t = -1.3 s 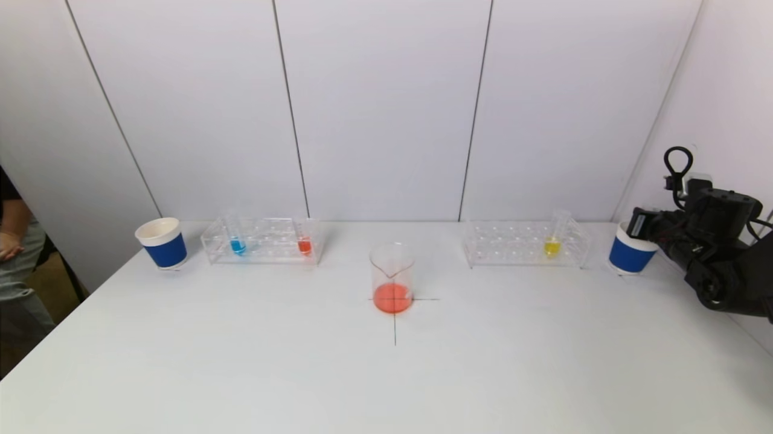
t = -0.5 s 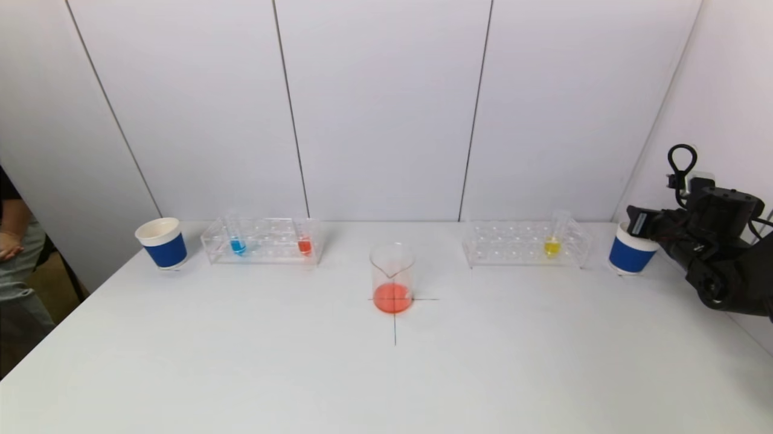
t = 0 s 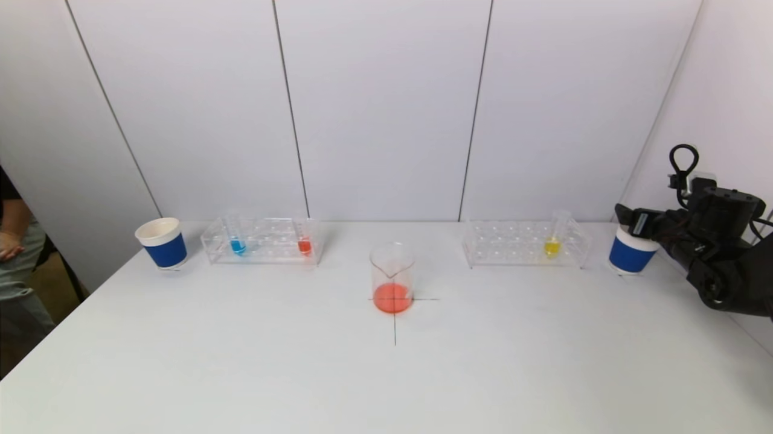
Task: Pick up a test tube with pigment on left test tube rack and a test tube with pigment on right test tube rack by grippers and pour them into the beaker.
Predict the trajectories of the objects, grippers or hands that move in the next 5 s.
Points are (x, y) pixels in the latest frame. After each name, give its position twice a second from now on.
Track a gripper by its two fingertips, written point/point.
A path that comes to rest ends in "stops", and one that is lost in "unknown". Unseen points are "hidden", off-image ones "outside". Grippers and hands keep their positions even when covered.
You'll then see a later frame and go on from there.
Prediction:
robot's right gripper: (624, 202)/(679, 213) (625, 201)/(680, 212) (640, 182)/(699, 192) (683, 160)/(749, 172) (743, 158)/outside outside outside outside outside outside outside

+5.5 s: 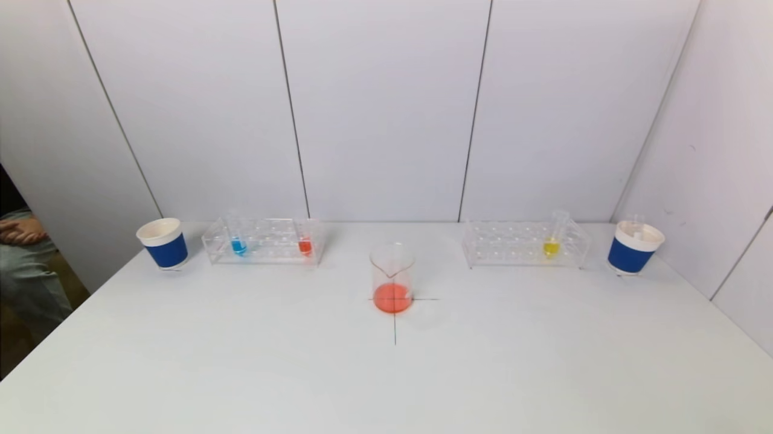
robot's left gripper: outside outside outside outside outside outside outside outside/(62, 201) (49, 195)/(131, 192) (97, 204)/(169, 201) (124, 196)/(188, 194)

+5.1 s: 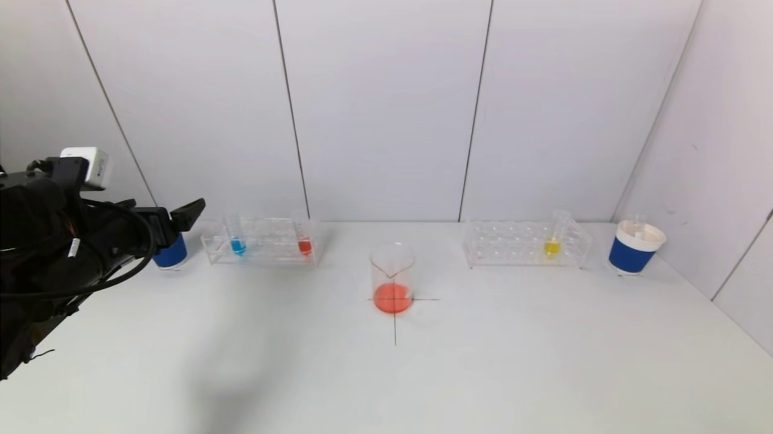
robot's left gripper: (133, 199)/(195, 197) (156, 208)/(212, 207) (170, 214)/(223, 212) (182, 217)/(232, 216) (189, 216)/(237, 215) (193, 214)/(240, 214) (202, 215)/(246, 216) (196, 211)/(238, 214) (197, 214)/(238, 217) (202, 208)/(243, 211) (202, 207)/(244, 210)

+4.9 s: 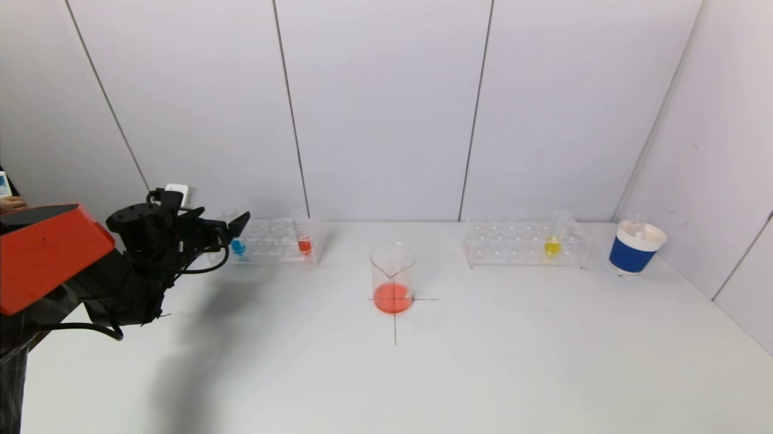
robot's left gripper: (201, 206)/(243, 209) (206, 209)/(247, 213) (208, 210)/(249, 214) (215, 210)/(255, 215) (214, 209)/(255, 214) (214, 209)/(255, 213) (217, 210)/(252, 214) (230, 212)/(239, 213) (230, 211)/(240, 213) (230, 211)/(240, 212) (228, 204)/(238, 205)

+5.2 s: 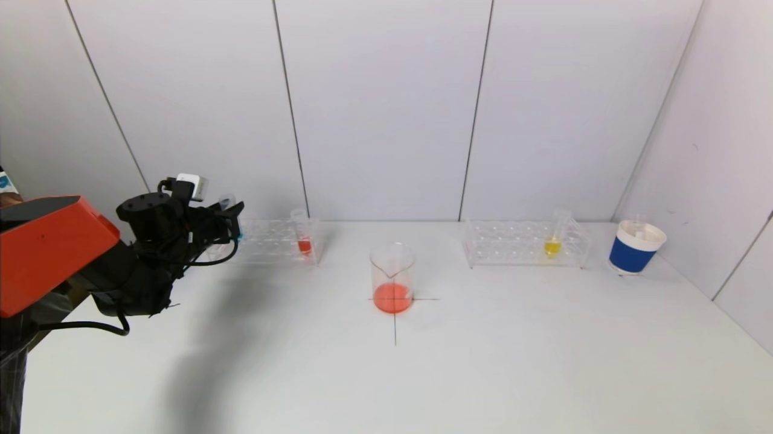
test tube with blue pigment: (232, 218) (227, 204) (224, 183) (236, 165) (254, 149) (274, 138) (298, 139) (308, 149) (329, 161) (347, 173) (360, 181)
robot's left gripper: (226, 197)/(236, 198) (220, 181)/(230, 182) (215, 160)/(226, 161) (223, 128)/(234, 130) (242, 117)/(254, 120) (275, 104)/(287, 109) (300, 109)/(312, 115) (319, 120)/(329, 129) (354, 130)/(362, 141) (371, 144)/(378, 156) (388, 156)/(394, 169)

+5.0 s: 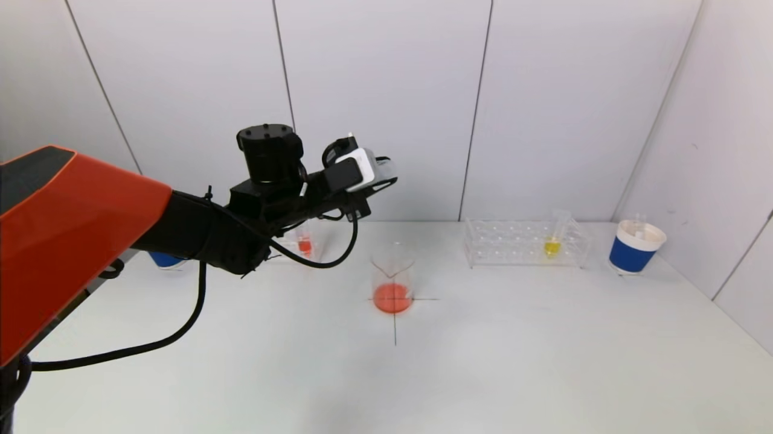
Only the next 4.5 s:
test tube with blue pigment: (360, 181) (363, 190) (366, 199) (369, 208) (371, 215) (373, 221) stops
robot's left gripper: (388, 156)/(394, 169) (395, 167)/(401, 180) (397, 179)/(401, 192) (393, 190)/(398, 203) (390, 199)/(394, 212) (389, 205)/(392, 218) (387, 212)/(389, 224) stops

